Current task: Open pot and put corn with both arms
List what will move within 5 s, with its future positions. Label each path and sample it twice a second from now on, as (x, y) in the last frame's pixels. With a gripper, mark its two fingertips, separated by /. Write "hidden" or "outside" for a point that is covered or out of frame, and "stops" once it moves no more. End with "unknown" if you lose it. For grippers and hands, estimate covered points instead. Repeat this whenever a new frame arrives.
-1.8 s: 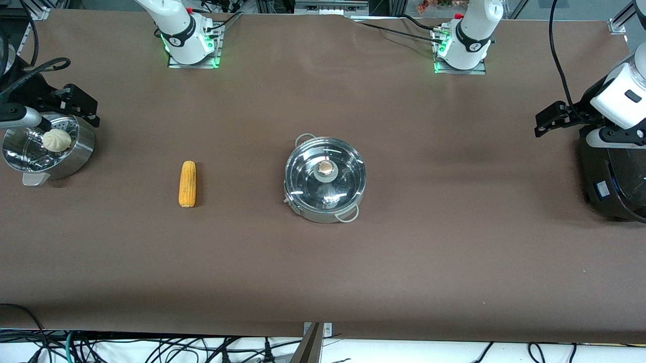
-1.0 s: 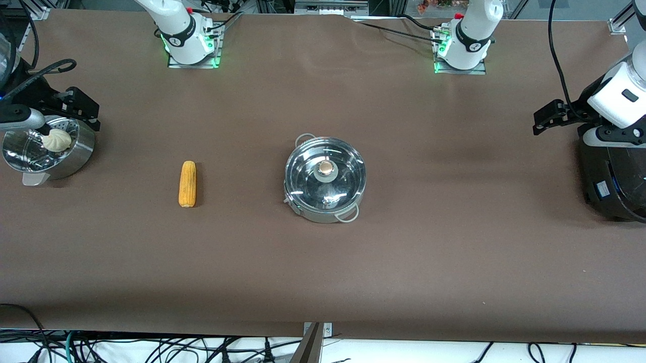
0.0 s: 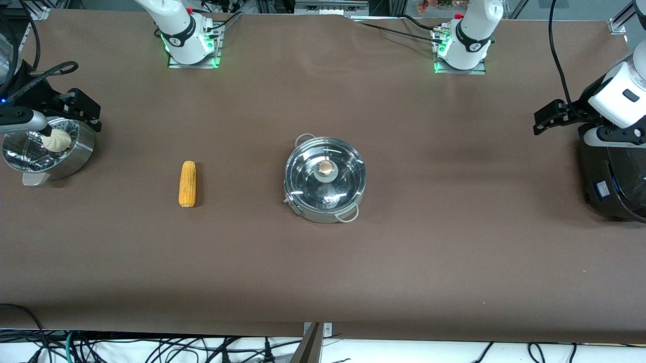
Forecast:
robot's left gripper: (536, 131)/(578, 132) (536, 131)/(578, 132) (536, 130)/(578, 132) (536, 130)/(578, 132) (536, 130)/(578, 132) (526, 128)/(566, 130) (462, 118)/(500, 126) (367, 127)/(402, 127) (328, 156)/(361, 151) (311, 159)/(341, 154) (309, 168)/(339, 164)
robot's right gripper: (52, 133)/(98, 129) (56, 133)/(101, 129) (57, 133)/(102, 129) (57, 133)/(102, 129) (56, 133)/(101, 129) (57, 133)/(101, 129) (52, 131)/(98, 128) (49, 131)/(94, 128) (56, 129)/(100, 126) (68, 130)/(109, 127) (104, 154)/(139, 150)

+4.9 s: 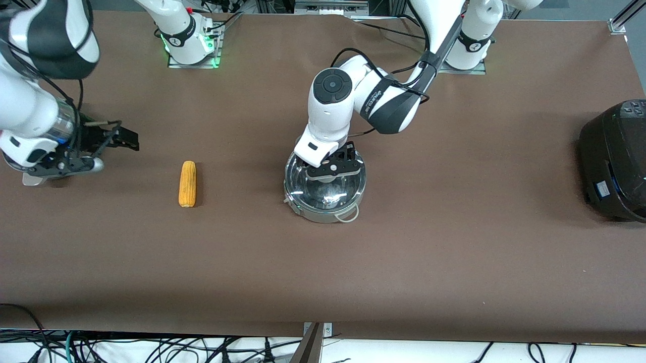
yellow corn cob: (188, 184) (188, 184) (188, 184) (188, 184) (188, 184) (188, 184) (188, 184) (188, 180) (212, 169) (265, 162) (309, 169)
glass pot lid with knob: (325, 173) (325, 173) (325, 173) (329, 174) (339, 175) (353, 176) (424, 170) (481, 172) (495, 183) (478, 191) (472, 192)
robot's left gripper: (309, 168)/(339, 164) (311, 170)/(341, 166) (314, 173)/(342, 169) (318, 173)/(334, 171) (319, 173)/(335, 171) (344, 174)/(362, 170) (417, 169)/(437, 169) (497, 172)/(516, 176) (492, 184)/(508, 188) (477, 192)/(492, 195) (470, 190)/(484, 193)
robot's right gripper: (101, 151)/(136, 147) (132, 178)/(163, 175) (151, 189)/(179, 186) (166, 187)/(192, 184) (173, 191)/(197, 189) (176, 192)/(195, 189) (181, 191)/(190, 190) (178, 190)/(186, 189) (201, 179)/(210, 178) (258, 169)/(267, 169) (302, 179)/(310, 180)

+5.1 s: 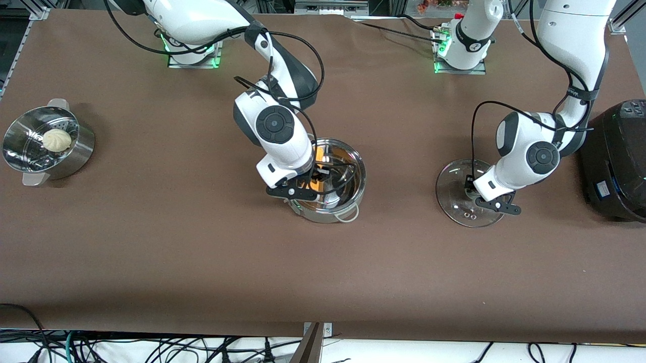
yellow corn cob: (316, 170) (319, 175) (319, 178) (318, 182) stops
robot's left gripper: (470, 190)/(484, 193) (468, 188)/(496, 194) (502, 159)/(536, 166) (526, 120)/(565, 129) (544, 124)/(588, 129) (539, 135)/(581, 137) (540, 133)/(583, 135) (539, 132)/(582, 133) stops
robot's right gripper: (306, 180)/(314, 181) (312, 182)/(320, 183) (310, 184)/(318, 184) (303, 184)/(325, 184) (289, 187)/(315, 188) (227, 196)/(260, 200) (145, 168)/(183, 169) (91, 130)/(130, 128) (75, 127)/(116, 124) stops

